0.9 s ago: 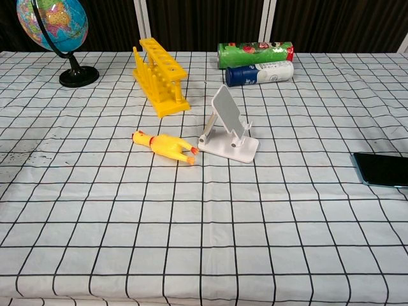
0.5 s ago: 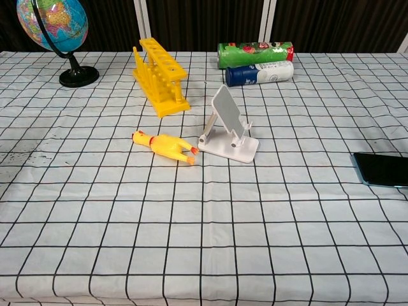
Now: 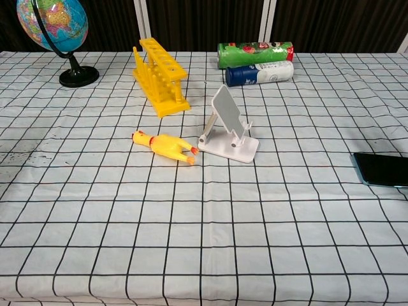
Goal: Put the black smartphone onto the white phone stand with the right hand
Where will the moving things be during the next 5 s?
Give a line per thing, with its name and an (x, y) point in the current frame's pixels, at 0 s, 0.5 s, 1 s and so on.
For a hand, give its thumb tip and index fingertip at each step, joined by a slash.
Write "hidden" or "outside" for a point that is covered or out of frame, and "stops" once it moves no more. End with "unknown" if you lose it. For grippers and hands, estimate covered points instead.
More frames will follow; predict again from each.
black smartphone: (397, 171) (397, 171) (397, 171) (397, 171) (397, 171) (396, 170) (396, 170) (395, 167) (386, 147) (364, 113) (307, 91)
right robot hand: outside (407, 175)/(393, 131) (407, 181)/(388, 136) (407, 189)/(387, 145) (407, 193)/(388, 151) (402, 192)/(386, 153) (399, 190)/(385, 154) (399, 187)/(385, 151) (391, 167)/(378, 131) (361, 129)/(355, 96) (299, 98)/(302, 72)

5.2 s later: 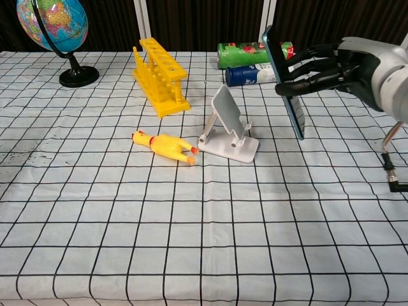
black smartphone: (285, 84) (256, 73) (246, 76) (233, 84) (230, 88) (227, 92) (224, 94) (223, 95) (222, 95) (221, 96) (219, 97)
right robot hand: (277, 89)/(282, 65) (244, 76)/(258, 55) (233, 80)/(250, 58) (220, 87)/(239, 66) (216, 92)/(234, 70) (213, 96)/(230, 73) (210, 100)/(228, 75) (209, 102)/(227, 76) (208, 104)/(227, 75) (207, 106)/(230, 76) (204, 113)/(237, 71)

